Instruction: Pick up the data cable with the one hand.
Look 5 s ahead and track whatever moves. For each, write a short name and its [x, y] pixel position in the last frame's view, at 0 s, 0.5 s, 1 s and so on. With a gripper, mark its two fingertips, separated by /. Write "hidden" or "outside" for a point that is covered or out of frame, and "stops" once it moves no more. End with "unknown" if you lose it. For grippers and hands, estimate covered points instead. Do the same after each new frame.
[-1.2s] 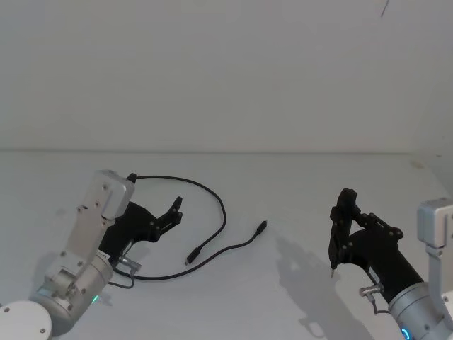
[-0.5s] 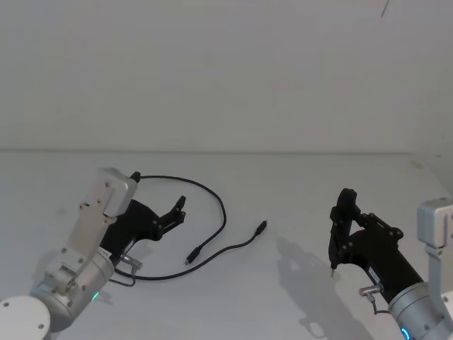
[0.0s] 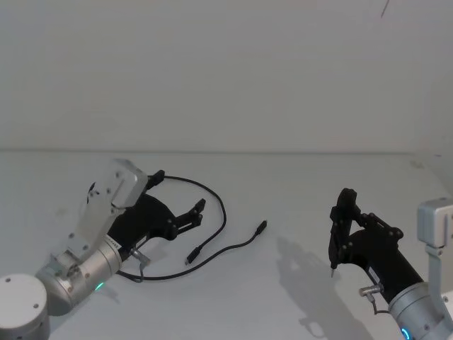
black data cable: [177, 227] [177, 227] [177, 227] [177, 227] [177, 227] [177, 227] [177, 227] [175, 224] [178, 222] [184, 222] [187, 223]
left gripper: [162, 172]/[204, 200] [185, 190]/[218, 221] [195, 217]/[220, 253] [197, 235]/[220, 272] [204, 243]/[228, 279] [208, 244]/[233, 277] [210, 236]/[232, 261] [218, 235]/[227, 246] [224, 228]/[228, 233] [229, 215]/[233, 221] [228, 212]/[231, 218]

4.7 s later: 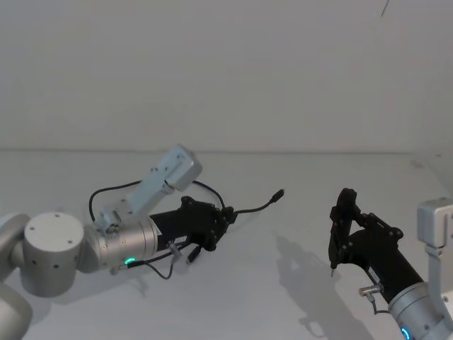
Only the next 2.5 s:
black data cable: [187, 222] [187, 224] [181, 228] [178, 230] stops
black screwdriver: [340, 229] [340, 229] [339, 227] [322, 205] [305, 182] [295, 169]
left gripper: [231, 210]/[235, 216] [226, 213]/[229, 220] [219, 221]/[221, 227] [215, 225]/[217, 232] stops
right gripper: [338, 210]/[352, 205] [338, 210]/[352, 205] [337, 207]/[351, 203] [323, 184]/[336, 180] [307, 161]/[320, 158] [297, 149]/[311, 146]

